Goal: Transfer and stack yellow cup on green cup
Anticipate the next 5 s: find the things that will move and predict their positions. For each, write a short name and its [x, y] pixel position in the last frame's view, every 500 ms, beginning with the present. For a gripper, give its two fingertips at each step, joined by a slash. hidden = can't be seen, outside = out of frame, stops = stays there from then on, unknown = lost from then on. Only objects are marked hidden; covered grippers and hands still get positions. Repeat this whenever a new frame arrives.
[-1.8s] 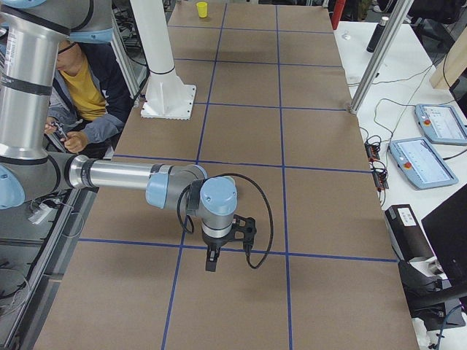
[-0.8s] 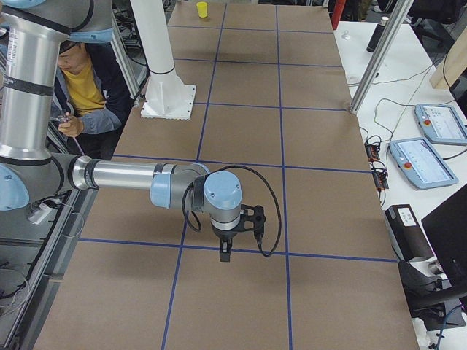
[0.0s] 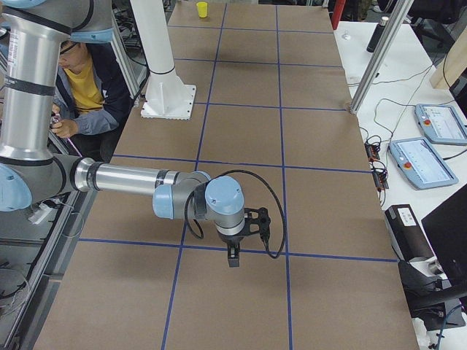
robot's left gripper: outside outside outside outside outside outside outside outside [215, 4]/[224, 3] [211, 7]/[218, 4] [205, 7]/[212, 5]
robot's right gripper: [235, 233]/[236, 260] [232, 241]/[232, 269] [230, 246]/[229, 274] [226, 250]/[225, 278] [224, 252]/[223, 280] [224, 253]/[222, 281] [224, 253]/[222, 281] [225, 253]/[223, 280] [225, 252]/[224, 280] stops

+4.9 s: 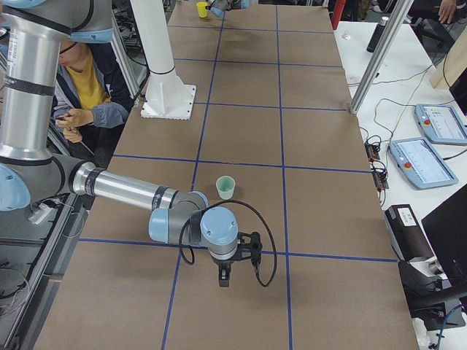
robot's left gripper: [206, 7]/[212, 4] [204, 9]/[210, 6] [202, 10]/[207, 7] [200, 11]/[206, 8] [199, 12]/[204, 9] [199, 11]/[203, 9] [198, 8]/[202, 7] outside outside outside outside
robot's right gripper: [227, 250]/[226, 278] [227, 250]/[226, 278] [227, 250]/[226, 278] [227, 250]/[226, 278] [227, 250]/[226, 278] [227, 250]/[226, 278] [227, 250]/[226, 278] [227, 250]/[227, 277] [228, 249]/[228, 276] [231, 246]/[232, 274] [235, 244]/[237, 272]

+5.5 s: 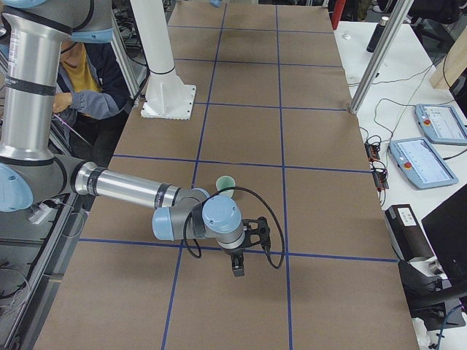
yellow cup: hidden hidden hidden hidden [270, 44] [257, 53] [254, 58] [255, 61] stops
robot's left gripper: outside outside outside/[292, 2] [295, 14]/[288, 17] [277, 42]/[267, 44] [261, 56]/[248, 57] [262, 61]/[249, 63] stops
robot's right gripper: [238, 241]/[241, 268] [242, 235]/[247, 262] [247, 226]/[255, 252] [257, 202]/[268, 226] [264, 170]/[277, 192] [276, 124]/[286, 146] [279, 84]/[284, 104] [266, 61]/[266, 80] [255, 54]/[254, 70] stops

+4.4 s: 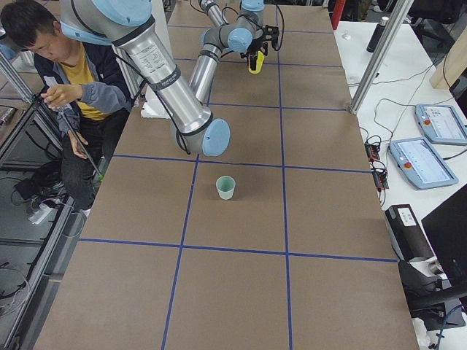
yellow cup: [255, 62] [255, 62] [254, 62] [254, 62] [253, 62] [253, 63] [254, 63] [256, 64] [260, 67] [266, 72] [277, 87]
robot's left gripper: [262, 63]/[249, 65] [262, 63]/[249, 65] [262, 63]/[249, 65] [261, 63]/[248, 65] [261, 64]/[248, 65] [261, 64]/[248, 65] [261, 64]/[248, 65] [261, 63]/[247, 65] [263, 62]/[245, 64] [264, 62]/[247, 65] [278, 62]/[263, 66]
robot's right gripper: [255, 54]/[254, 70] [256, 57]/[255, 71] [256, 59]/[255, 72] [255, 63]/[256, 73] [255, 64]/[256, 72] [255, 65]/[256, 71] [256, 67]/[256, 68] [257, 68]/[257, 68] [258, 67]/[259, 68] [266, 75]/[266, 75] [277, 90]/[277, 90]

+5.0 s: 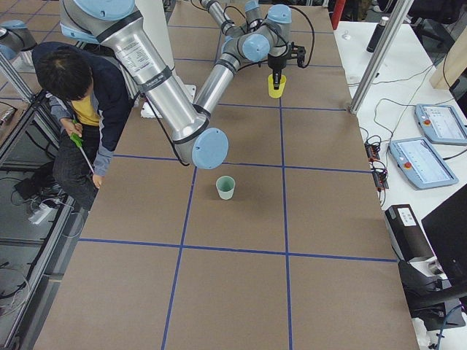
yellow cup: [277, 86] [283, 94] [287, 103] [273, 121] [256, 140] [236, 162] [233, 169] [230, 175] [228, 180] [226, 183] [226, 185]
robot's left gripper: [276, 62]/[260, 67] [290, 49]/[278, 55] [292, 21]/[285, 28] outside/[277, 5] outside outside stops
robot's right gripper: [276, 88]/[276, 89] [285, 100]/[285, 101] [288, 105]/[288, 106] [281, 117]/[282, 117] [257, 145]/[257, 146] [238, 167]/[238, 168] [236, 178]/[236, 179] [230, 179]/[230, 180] stops

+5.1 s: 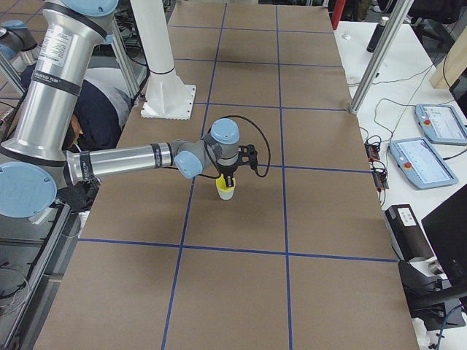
robot's right gripper: [228, 179]/[229, 184] [230, 171]/[233, 188] [243, 176]/[246, 196] [243, 200]/[246, 223] [228, 222]/[228, 247] stops

